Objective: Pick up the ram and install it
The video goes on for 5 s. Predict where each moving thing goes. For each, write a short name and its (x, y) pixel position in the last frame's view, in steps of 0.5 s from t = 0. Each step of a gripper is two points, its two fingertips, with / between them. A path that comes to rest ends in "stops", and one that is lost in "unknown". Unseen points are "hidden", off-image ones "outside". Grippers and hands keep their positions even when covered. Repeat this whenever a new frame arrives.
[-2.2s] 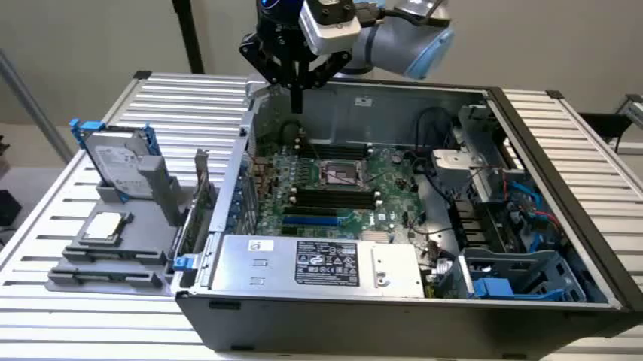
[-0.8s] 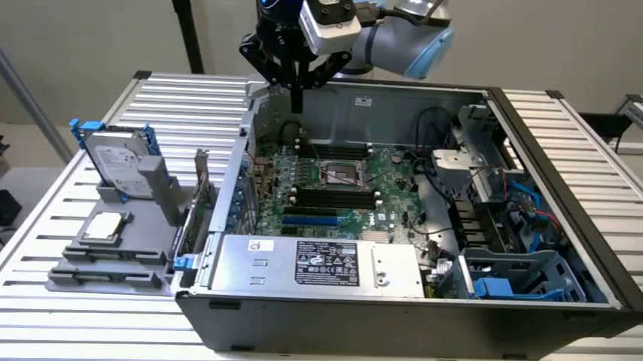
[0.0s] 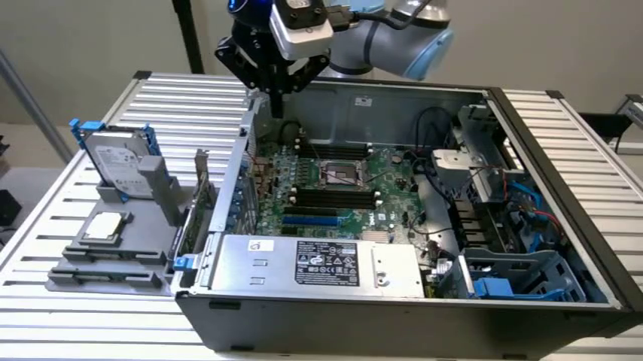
gripper: (276, 112)/(276, 112) (258, 115)/(258, 115) (240, 117)/(240, 117) (222, 119)/(221, 119) (203, 121)/(202, 121) (183, 122)/(183, 122) (164, 124)/(163, 124) (144, 125)/(144, 125) (125, 128)/(124, 128) (110, 133)/(110, 133) (99, 141)/(98, 141)

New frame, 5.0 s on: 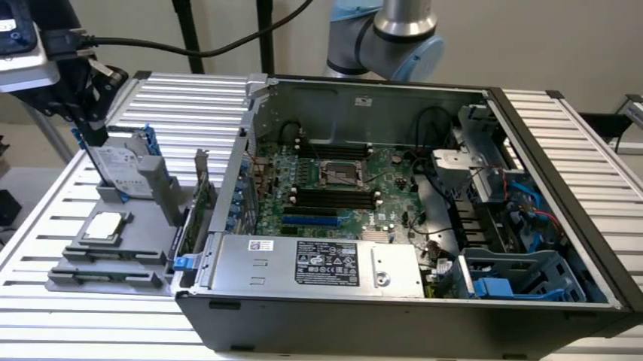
gripper: (99, 141)/(98, 141) (88, 150)/(87, 150) (78, 159)/(78, 159) (71, 168)/(70, 168) (64, 178)/(64, 178) stops

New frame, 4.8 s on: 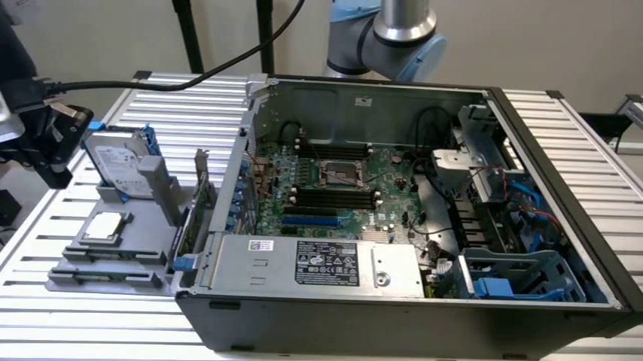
gripper: (64, 182)/(63, 182) (64, 183)/(63, 183) (65, 184)/(64, 184) (65, 185)/(64, 185) (66, 186)/(65, 186) (66, 187)/(66, 187) (67, 188)/(66, 188) (67, 189)/(67, 190) stops

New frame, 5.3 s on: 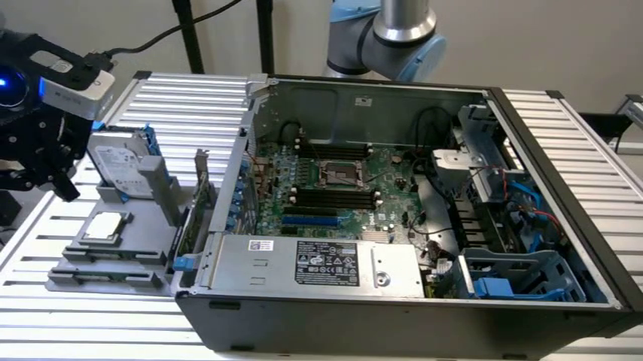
gripper: (70, 194)/(69, 194) (71, 195)/(70, 196) (72, 197)/(71, 197) (73, 199)/(73, 199) (74, 200)/(74, 201) (75, 202)/(74, 202) (72, 205)/(72, 205) (65, 211)/(65, 212) (63, 213)/(58, 220) (67, 212)/(58, 226) (71, 216)/(62, 231)

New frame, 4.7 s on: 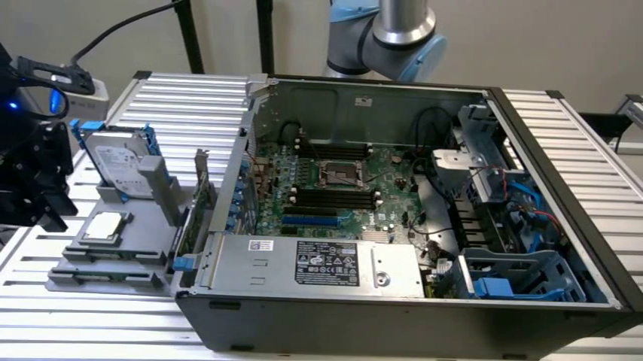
gripper: (69, 214)/(59, 228) (72, 218)/(64, 233) (76, 223)/(68, 237) (79, 227)/(71, 242) (82, 232)/(75, 246) (85, 236)/(78, 250) (88, 241)/(81, 255) (91, 245)/(84, 259) (95, 249)/(88, 263) (98, 253)/(91, 267) (101, 256)/(94, 270)

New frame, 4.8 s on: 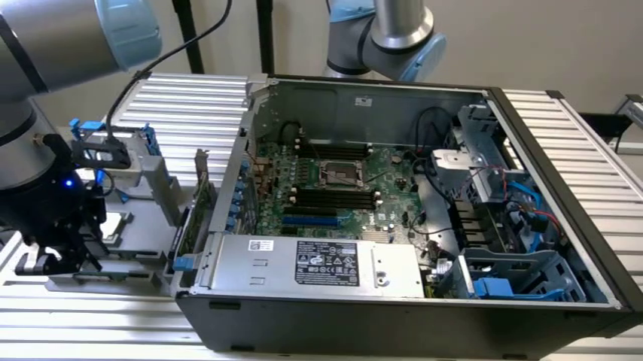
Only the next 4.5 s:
gripper: (100, 255)/(93, 269) (103, 258)/(96, 272) (106, 262)/(99, 276) (109, 265)/(102, 279) (110, 268)/(103, 282) (110, 269)/(103, 282) (110, 269)/(104, 282) (110, 273)/(107, 280) stops

